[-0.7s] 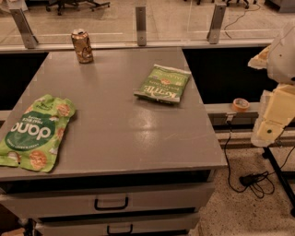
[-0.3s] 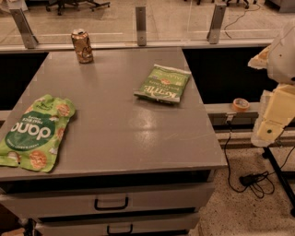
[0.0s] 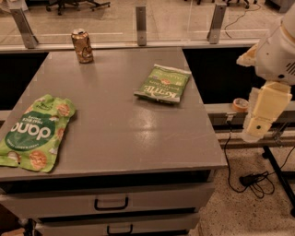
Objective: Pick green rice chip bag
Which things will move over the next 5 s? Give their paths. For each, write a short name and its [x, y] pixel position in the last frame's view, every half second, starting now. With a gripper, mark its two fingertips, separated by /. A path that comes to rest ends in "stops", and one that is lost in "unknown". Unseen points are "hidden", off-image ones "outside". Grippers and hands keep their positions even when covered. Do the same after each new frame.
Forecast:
robot gripper: [250, 140]/[237, 62] [199, 129]/[179, 59] [142, 130]/[115, 64] [100, 135]/[69, 71] [89, 131]/[59, 70] [79, 127]/[55, 72] [73, 128]/[57, 78] [68, 130]/[61, 88] [64, 125]/[63, 95] [64, 118]/[65, 99] [72, 107]/[68, 103]

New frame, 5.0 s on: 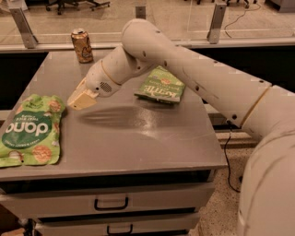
green rice chip bag: [31, 131] [31, 131] [31, 131] [31, 131] [31, 131] [31, 131] [31, 131] [31, 133] [35, 132] [43, 126] [47, 112]
robot gripper: [72, 107]/[68, 103] [70, 108]/[66, 103] [59, 111]/[56, 97] [49, 116]/[43, 82] [46, 121]/[34, 76] [43, 126]/[28, 82] [41, 134]/[25, 94] [41, 135]/[27, 97] [43, 128]/[33, 97] [49, 116]/[43, 94] [59, 102]/[54, 86]

